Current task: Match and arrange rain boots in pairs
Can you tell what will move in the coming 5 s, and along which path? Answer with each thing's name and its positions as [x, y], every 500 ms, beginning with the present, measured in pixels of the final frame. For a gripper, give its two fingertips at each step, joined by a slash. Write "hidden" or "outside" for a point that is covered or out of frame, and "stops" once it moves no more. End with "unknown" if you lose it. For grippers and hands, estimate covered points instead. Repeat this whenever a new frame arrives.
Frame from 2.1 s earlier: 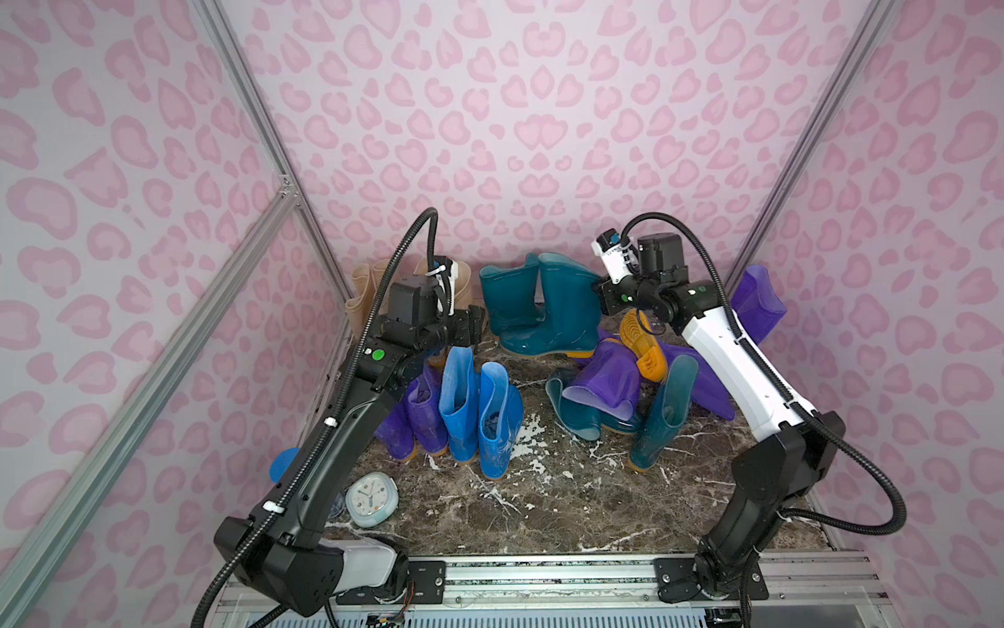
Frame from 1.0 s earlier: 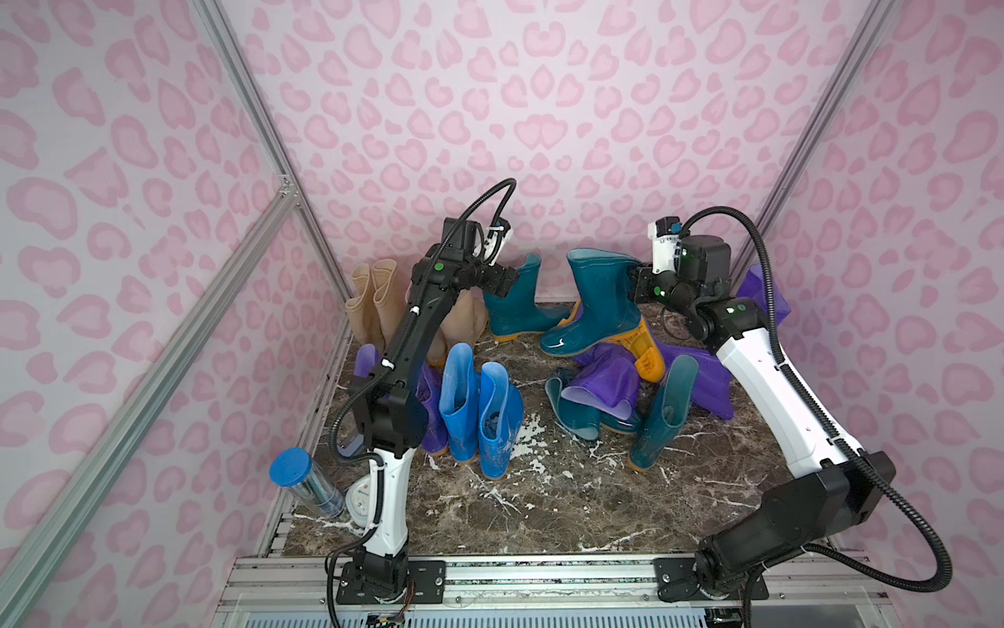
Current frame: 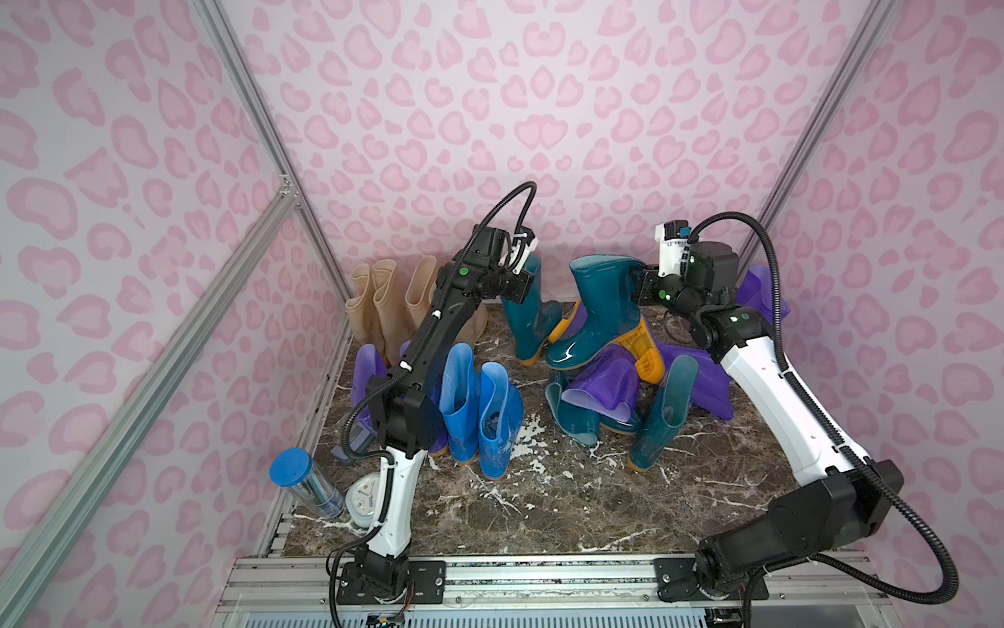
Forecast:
teal rain boot: [529, 314] [538, 316] [538, 319] [530, 314] [518, 316] [505, 318] [496, 317] stops
teal rain boot: [601, 312] [604, 309] [618, 294] [629, 287] [608, 284] [587, 281] [559, 288] [525, 302] [526, 305] stops
robot's left gripper: [529, 281]/[530, 281] [515, 275]/[548, 284] [532, 292]/[561, 297] [524, 279]/[526, 279] [496, 282]/[498, 282] [487, 280]/[514, 280] [491, 289]/[518, 290] [482, 295]/[508, 296] stops
robot's right gripper: [631, 269]/[632, 269] [634, 266]/[636, 266] [655, 256]/[656, 256] [658, 244]/[659, 245] [621, 224]/[622, 224] [610, 239]/[611, 239] [566, 264]/[567, 264] [524, 258]/[525, 258] [531, 261]/[532, 261] [510, 296]/[510, 296] [510, 300]/[511, 300]

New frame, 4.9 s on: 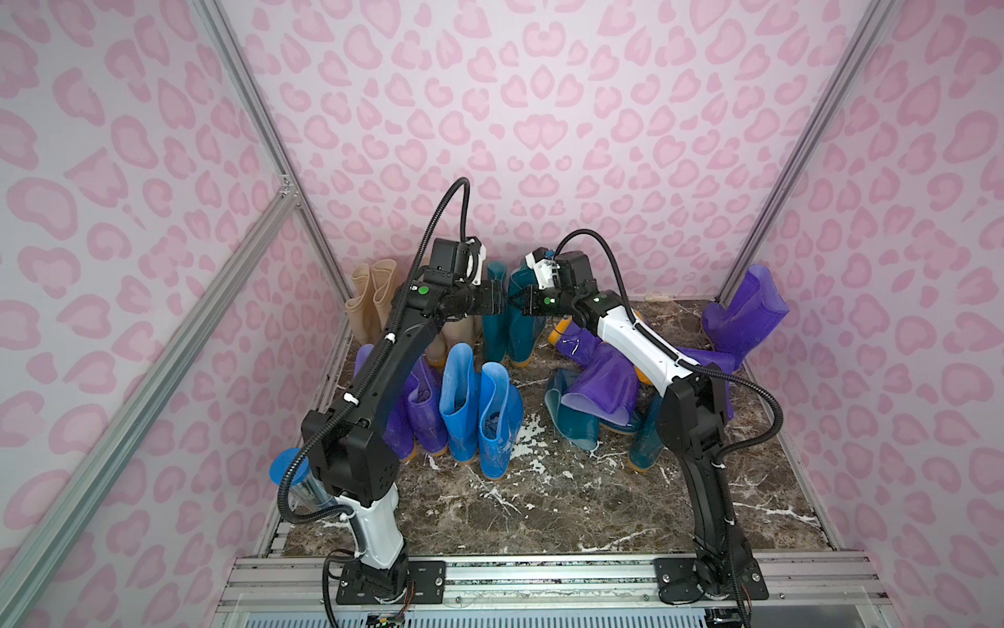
purple boot with yellow sole: [678, 366] [678, 366] [678, 366] [678, 366] [678, 366] [678, 366] [678, 364] [673, 356] [669, 334] [669, 301] [673, 259]
robot's left gripper: [480, 296]/[506, 296] [477, 291]/[509, 292] [523, 335]/[554, 346] [559, 373]/[589, 392] [569, 362]/[600, 384] [530, 350]/[562, 366] [526, 350]/[558, 363] [528, 349]/[559, 362] [528, 349]/[559, 362] [533, 351]/[563, 364] [536, 353]/[566, 366]
robot's right gripper: [510, 300]/[511, 300] [516, 276]/[527, 277] [575, 274]/[589, 275] [669, 306]/[700, 315] [733, 339]/[755, 362] [736, 379]/[737, 409] [716, 382]/[714, 411] [702, 382]/[700, 395] [692, 350]/[692, 351] [668, 295]/[669, 295] [662, 238]/[663, 239]

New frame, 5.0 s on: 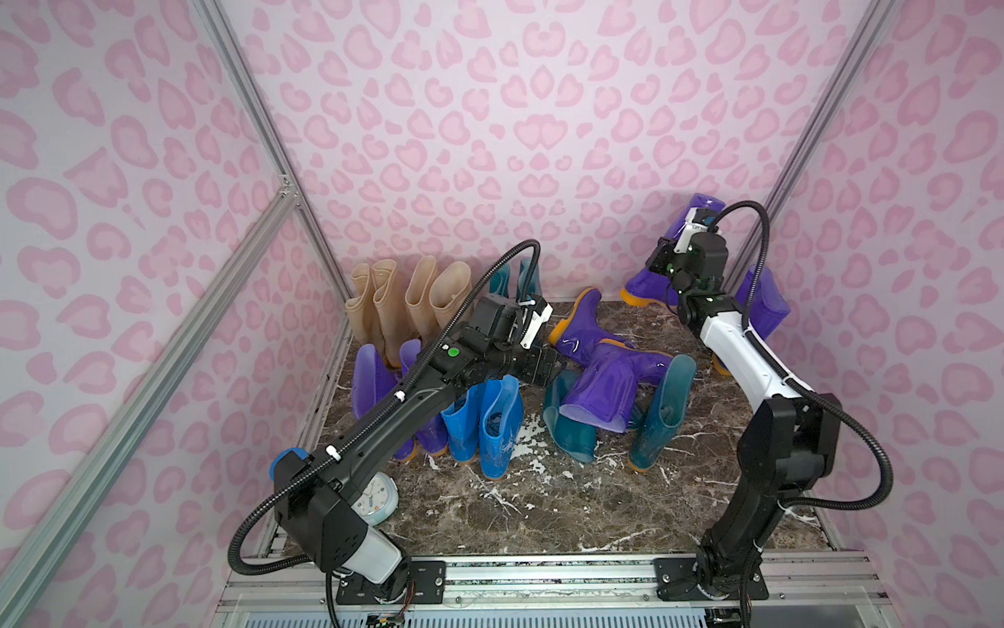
purple boot with yellow sole: [673, 256] [640, 240] [642, 250] [650, 269] [657, 288] [663, 293] stops
glossy purple rain boot: [612, 383] [612, 383] [612, 383] [612, 383] [612, 383] [612, 383] [615, 385] [620, 383] [622, 380] [625, 376] [640, 368]
teal rain boot: [664, 411] [664, 411] [664, 411] [664, 411] [664, 411] [664, 411] [664, 411] [664, 411] [666, 412] [668, 413] [690, 404]
robot's left gripper: [537, 353]/[566, 366] [539, 355]/[568, 368] [540, 357]/[569, 370] [541, 360]/[569, 372] [549, 362]/[579, 379] [551, 376]/[580, 402] [557, 391]/[581, 425] [582, 410]/[595, 453] [599, 409]/[604, 451] [610, 398]/[612, 410] [615, 360]/[616, 361]
robot's right gripper: [659, 238]/[661, 239] [629, 224]/[631, 224] [645, 227]/[646, 227] [640, 270]/[642, 270] [649, 282]/[669, 283] [656, 278]/[684, 284] [648, 300]/[681, 306] [675, 334]/[724, 348] [677, 357]/[719, 377] [682, 367]/[690, 371] [717, 364]/[718, 365]

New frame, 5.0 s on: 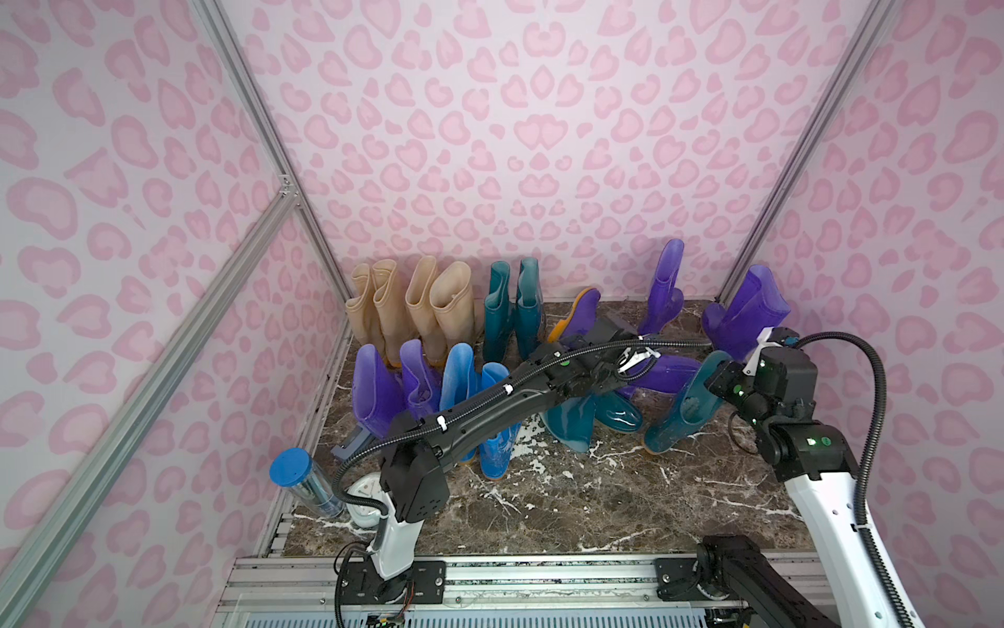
glossy purple rain boot: [642, 367] [643, 375] [643, 382] [641, 398] [633, 430] [637, 457] [640, 474] stops
teal rain boot: [692, 403] [725, 422] stops
teal rain boot: [584, 414] [562, 436] stops
robot's left gripper: [616, 357]/[617, 359] [618, 338]/[619, 340] [617, 345]/[618, 346] [612, 385]/[614, 387] [616, 443]/[618, 444] [649, 452]/[661, 458] [619, 409]/[657, 438] [526, 463]/[548, 486] [549, 475]/[572, 494] [552, 495]/[574, 512] [557, 497]/[559, 499]
robot's right gripper: [721, 364]/[722, 364] [746, 373]/[759, 382] [742, 334]/[770, 350] [724, 321]/[753, 335] [714, 324]/[743, 335] [711, 333]/[743, 343] [713, 328]/[742, 338] [660, 311]/[681, 314] [666, 307]/[696, 313] [673, 315]/[703, 322] [678, 313]/[708, 320]

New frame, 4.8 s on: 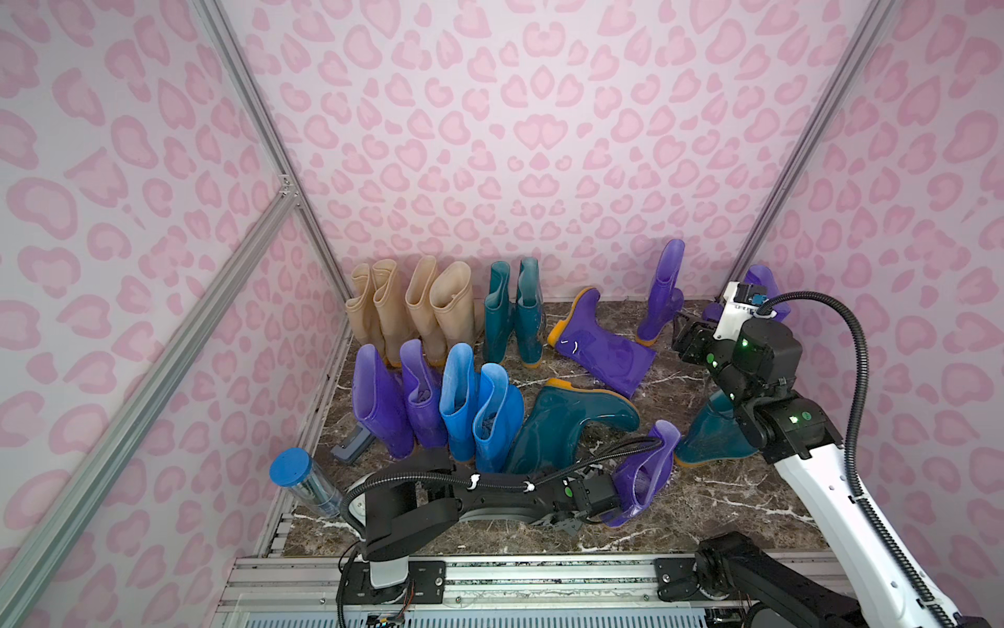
purple boot with yellow sole: [598, 345] [598, 345] [598, 345] [598, 345] [598, 345] [598, 345] [598, 345] [598, 345] [598, 345] [597, 342] [591, 326]
robot's left gripper: [558, 499]/[564, 504] [565, 477]/[567, 479] [574, 468]/[576, 469] [572, 447]/[579, 452] [594, 396]/[619, 411] [564, 348]/[592, 362] [560, 354]/[587, 368] [541, 360]/[567, 376] [543, 357]/[569, 374] stops
robot's right gripper: [676, 314]/[706, 320] [679, 313]/[708, 319] [678, 312]/[707, 318] [680, 309]/[708, 315] [678, 304]/[706, 311] [625, 278]/[647, 284] [616, 322]/[638, 329] [621, 363]/[650, 374] [618, 377]/[641, 390] [618, 377]/[620, 378] [613, 333]/[614, 333]

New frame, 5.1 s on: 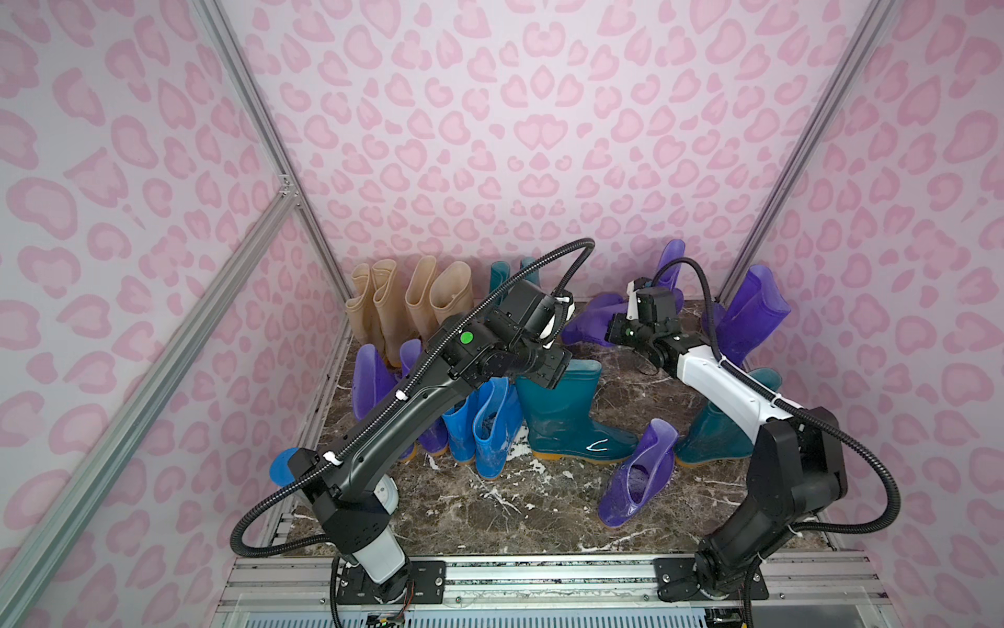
robot's left gripper: [539, 349]/[566, 366] [538, 342]/[565, 359] [540, 337]/[569, 354] [535, 323]/[569, 341] [547, 293]/[578, 321] [571, 311]/[583, 323] [574, 311]/[576, 312] [573, 285]/[574, 285] [592, 302]/[593, 302] [587, 298]/[614, 321] [615, 401]/[641, 437]
robot's right gripper: [610, 323]/[611, 323] [589, 304]/[590, 304] [577, 301]/[587, 299] [602, 280]/[625, 281] [636, 307]/[661, 313] [650, 318]/[676, 325] [649, 321]/[674, 327] [658, 323]/[684, 330] [660, 328]/[686, 334] [667, 346]/[701, 356] [717, 316]/[752, 332]

